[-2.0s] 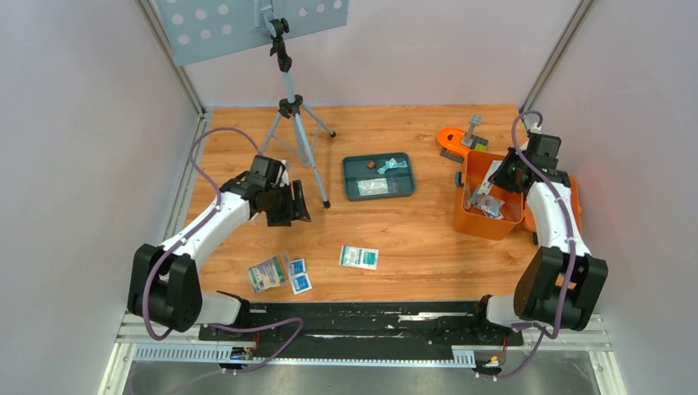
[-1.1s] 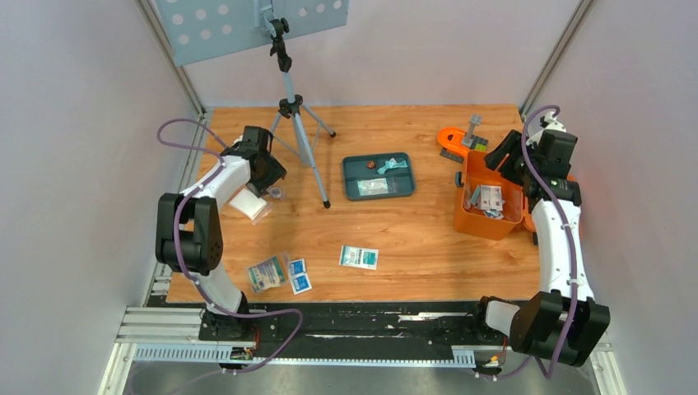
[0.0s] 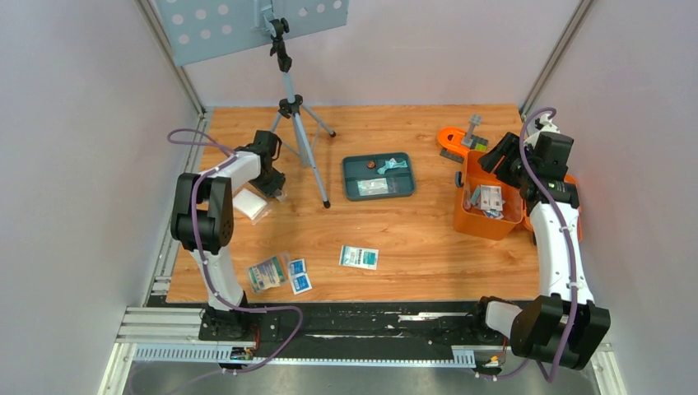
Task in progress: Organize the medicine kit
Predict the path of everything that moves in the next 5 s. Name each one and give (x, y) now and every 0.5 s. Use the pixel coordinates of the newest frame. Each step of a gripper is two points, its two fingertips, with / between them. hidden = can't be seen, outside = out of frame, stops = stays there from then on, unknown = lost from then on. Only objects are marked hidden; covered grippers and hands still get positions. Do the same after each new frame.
tiny clear plastic bag: (279, 194) (306, 216) (366, 228) (375, 232) (374, 234) (374, 235) (373, 232) hidden hidden (491, 196) hidden
robot's left gripper: (273, 196)/(279, 189) (299, 212)/(308, 208) (361, 221)/(372, 221) (359, 221)/(383, 223) (296, 220)/(321, 215) (287, 224)/(312, 218) (288, 225)/(312, 219) (287, 225)/(311, 218) (287, 225)/(311, 219) (285, 224)/(309, 218) (281, 224)/(305, 217)
robot's right gripper: (480, 160)/(497, 168) (476, 160)/(492, 168) (468, 176)/(483, 184) (442, 189)/(457, 195) (375, 227)/(395, 227) (364, 229)/(381, 228) (368, 228)/(377, 227) (419, 168)/(430, 170) (488, 173)/(498, 178) (487, 177)/(503, 185) (420, 171)/(437, 171)

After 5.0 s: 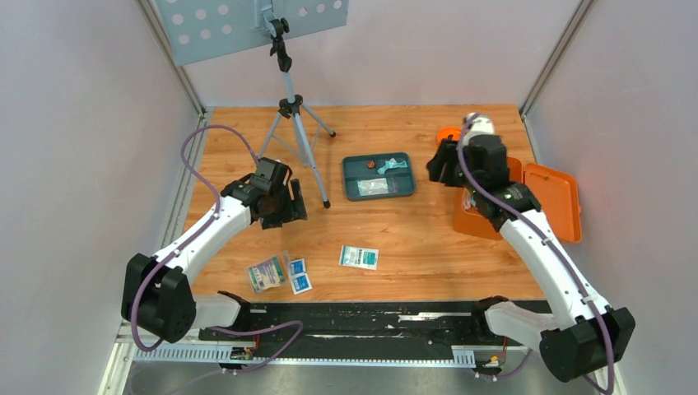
rectangular white and teal packet: (359, 258) (359, 258) (361, 258) (365, 258) (383, 236) (406, 209) (429, 182) (498, 171) (499, 187) (494, 196) (491, 197)
robot's left gripper: (281, 224)/(305, 216) (316, 242)/(337, 240) (344, 258)/(361, 253) (348, 256)/(364, 250) (346, 254)/(361, 248) (342, 252)/(359, 247) (329, 231)/(348, 230) (318, 228)/(339, 226) (313, 227)/(334, 224) (284, 217)/(305, 209) (256, 241)/(278, 227)
robot's right gripper: (430, 165)/(447, 167) (375, 235)/(390, 234) (372, 241)/(385, 243) (369, 245)/(380, 248) (366, 248)/(371, 250) (370, 245)/(371, 245) (429, 186)/(430, 186) (502, 173)/(503, 174) (501, 183)/(503, 186) (506, 168)/(516, 180) (450, 156)/(465, 163)

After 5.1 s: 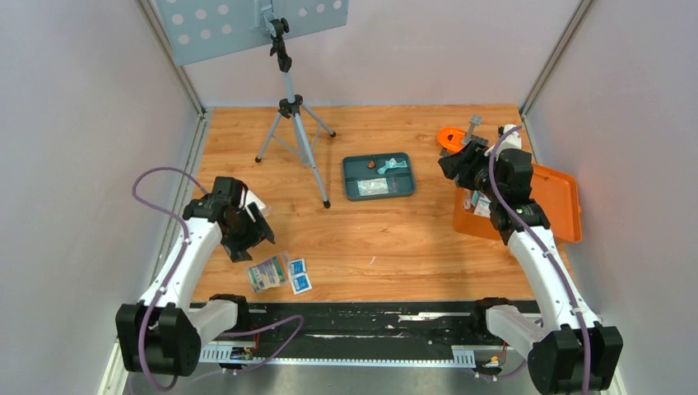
clear zip bag of bandages: (268, 273) (268, 273) (274, 266) (269, 263) (283, 241) (315, 235) (341, 242) (354, 243) (358, 245) (359, 245) (364, 239)
robot's left gripper: (251, 257)/(273, 241) (250, 288)/(268, 271) (258, 280)/(271, 265) (262, 272)/(264, 270) (267, 243)/(267, 243) (311, 246)/(311, 246) (337, 230)/(337, 230) (332, 230)/(346, 234) (335, 240)/(338, 240) (340, 242)/(341, 242) (342, 241)/(344, 241)
robot's right gripper: (442, 160)/(457, 166) (440, 163)/(456, 169) (440, 163)/(456, 170) (440, 163)/(456, 170) (412, 172)/(426, 175) (387, 199)/(400, 200) (388, 208)/(402, 210) (386, 211)/(400, 214) (377, 226)/(387, 228) (367, 234)/(376, 238) (362, 240)/(365, 242)

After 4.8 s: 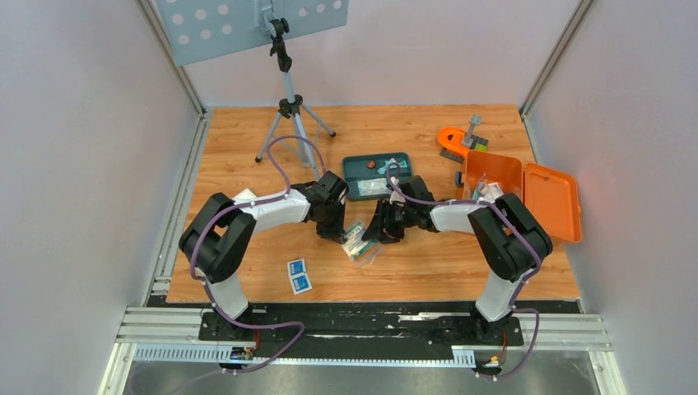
clear zip bag of bandages: (361, 243) (371, 230) (447, 178) (486, 182) (488, 191) stops
pair of blue wipe sachets: (299, 276) (299, 276) (299, 276) (299, 276) (299, 276) (299, 276) (299, 276) (314, 274) (321, 273) (323, 272) (325, 269)
robot's left gripper: (342, 241)/(343, 241) (336, 240)/(347, 240) (327, 212)/(346, 214) (319, 222)/(339, 224) (317, 224)/(337, 226) (310, 234)/(330, 235) (286, 262)/(303, 261) (303, 264)/(317, 261) (323, 243)/(335, 240) (300, 277)/(310, 274) (311, 278)/(319, 275)
robot's right gripper: (362, 238)/(370, 241) (367, 232)/(368, 233) (443, 174)/(444, 174) (490, 173)/(490, 174) (489, 179)/(503, 193) (432, 160)/(450, 164) (373, 217)/(389, 220) (367, 216)/(382, 219) (362, 239)/(373, 244) (340, 260)/(348, 267) (327, 258)/(333, 265)

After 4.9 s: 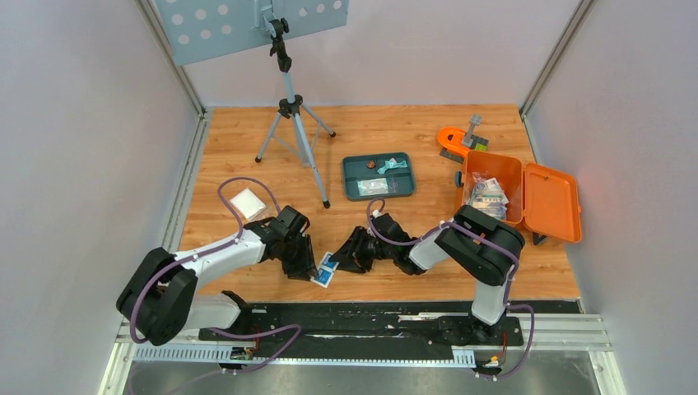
pair of blue wipe sachets: (325, 270) (326, 265) (358, 211) (472, 157) (489, 195) (489, 204) stops
white gauze pad in clear bag: (250, 205) (250, 205) hidden hidden (250, 205) (250, 205) (251, 207) (250, 208) (253, 210) (291, 232) (346, 252)
robot's left gripper: (310, 278)/(318, 275) (312, 276)/(321, 273) (292, 231)/(304, 228) (288, 227)/(300, 224) (285, 220)/(299, 215) (264, 214)/(284, 203) (242, 224)/(261, 205) (236, 215)/(257, 197) (239, 215)/(255, 202) (283, 220)/(305, 216) (351, 238)/(372, 244)
robot's right gripper: (329, 259)/(335, 266) (329, 259)/(330, 260) (346, 223)/(347, 224) (471, 155)/(472, 155) (501, 172)/(510, 183) (500, 161)/(513, 176) (475, 160)/(488, 172) (470, 165)/(483, 177) (469, 164)/(481, 176) (463, 168)/(475, 179) (463, 172)/(476, 184)

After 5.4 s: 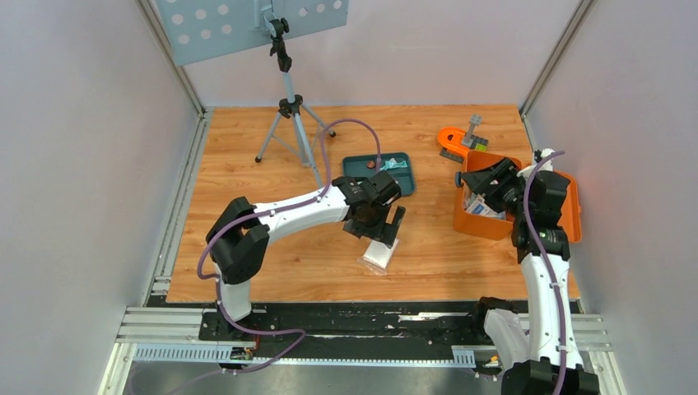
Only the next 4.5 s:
white gauze pad in clear bag: (380, 254) (380, 253) (379, 254) (378, 256) (378, 257) (382, 248) (386, 238) (414, 219) (474, 191) (482, 195)
robot's left gripper: (362, 236)/(391, 245) (309, 214)/(341, 219) (290, 225)/(322, 227) (291, 227)/(323, 229) (288, 225)/(320, 228) (287, 225)/(319, 228) (286, 225)/(318, 228) (286, 225)/(318, 227) (287, 221)/(319, 223) (289, 219)/(321, 221)
robot's right gripper: (463, 174)/(476, 186) (395, 213)/(411, 220) (368, 237)/(394, 243) (369, 242)/(398, 248) (369, 246)/(398, 252) (368, 249)/(392, 253) (374, 243)/(391, 245) (409, 196)/(426, 200) (483, 170)/(500, 178) (481, 167)/(512, 179)

